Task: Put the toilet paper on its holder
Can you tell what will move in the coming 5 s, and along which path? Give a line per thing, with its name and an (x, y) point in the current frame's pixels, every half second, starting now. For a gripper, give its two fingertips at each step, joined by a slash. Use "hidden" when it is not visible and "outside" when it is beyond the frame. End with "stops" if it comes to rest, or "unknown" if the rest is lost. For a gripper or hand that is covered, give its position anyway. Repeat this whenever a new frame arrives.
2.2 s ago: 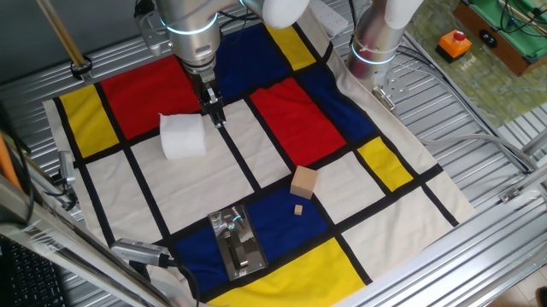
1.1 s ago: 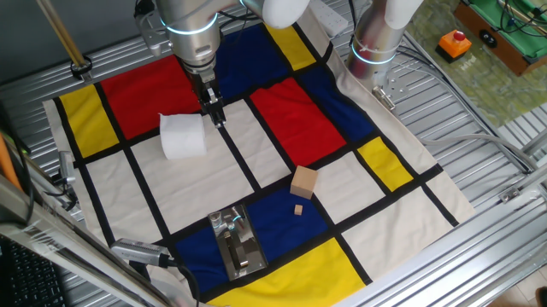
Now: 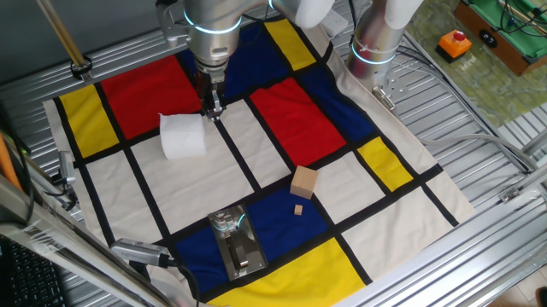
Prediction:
gripper: (212, 121)/(207, 110) (209, 115)/(209, 115) (210, 114)/(210, 114) (209, 115)/(209, 115) (210, 115)/(209, 115) (204, 110)/(204, 110) (173, 95)/(173, 95) (159, 106)/(159, 106) (164, 108)/(164, 108) (178, 111)/(178, 111) (182, 122)/(182, 122)

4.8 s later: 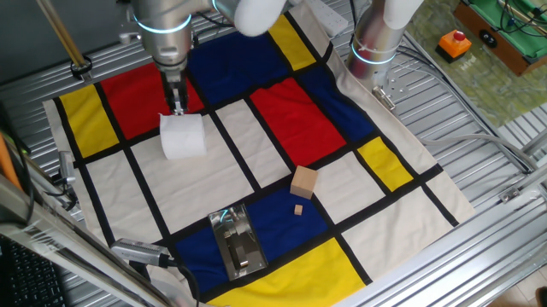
gripper: (181, 116)/(181, 116) (181, 122)/(181, 122) (182, 122)/(182, 122) (182, 123)/(182, 121) (183, 129)/(181, 114) (184, 134)/(179, 105) (183, 137)/(178, 107) (183, 138)/(178, 108) (183, 140)/(178, 110) (183, 144)/(178, 114) (183, 146)/(178, 116)

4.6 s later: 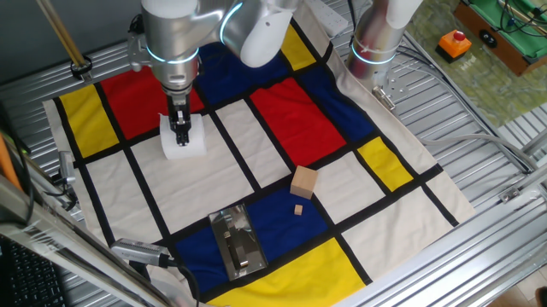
gripper: (183, 144)/(178, 115) (182, 146)/(177, 117) (182, 148)/(177, 119) (182, 147)/(177, 119) (181, 146)/(177, 121) (179, 142)/(175, 117) (180, 142)/(174, 118) (184, 144)/(171, 122) (191, 146)/(168, 131) (196, 142)/(166, 139) (199, 137)/(168, 144)

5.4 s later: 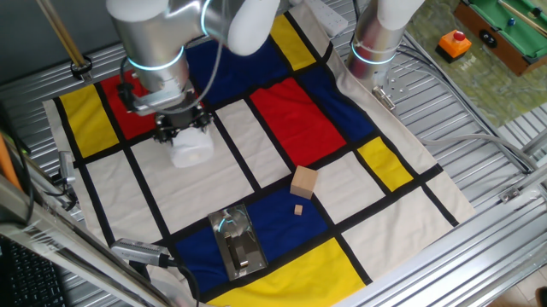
white toilet paper roll: (191, 144) (194, 145) (198, 146) (201, 153) (204, 158) (206, 160) stops
gripper: (203, 131)/(174, 144) (208, 130)/(180, 145) (211, 134)/(182, 147) (213, 140)/(184, 152) (218, 146)/(188, 158) (219, 148)/(190, 160) stops

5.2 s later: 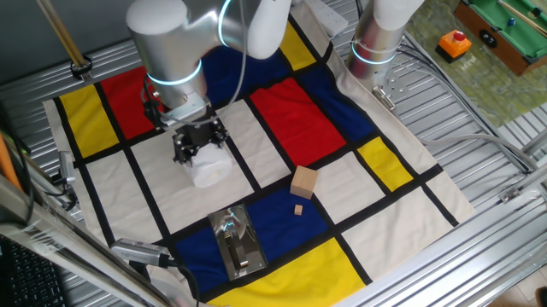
white toilet paper roll: (208, 164) (211, 171) (214, 179) (218, 187) (220, 191) stops
gripper: (219, 149)/(192, 165) (222, 155)/(194, 170) (227, 166)/(198, 180) (231, 173)/(202, 188) (234, 178)/(204, 192) stops

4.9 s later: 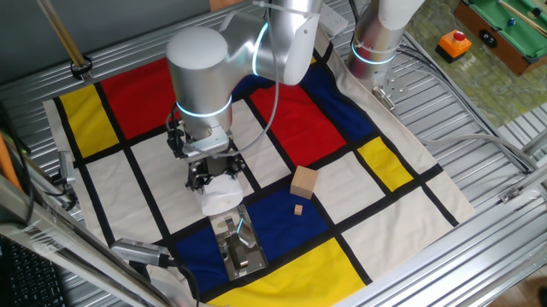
white toilet paper roll: (220, 192) (218, 195) (217, 198) (216, 201) (217, 202) (219, 204) (220, 205) (221, 205) (222, 206) stops
gripper: (233, 178)/(204, 191) (231, 181)/(202, 195) (229, 184)/(200, 199) (228, 186)/(199, 201) (229, 187)/(200, 202) (232, 190)/(202, 204) (233, 190)/(203, 204) (233, 190)/(204, 204) (235, 191)/(205, 205) stops

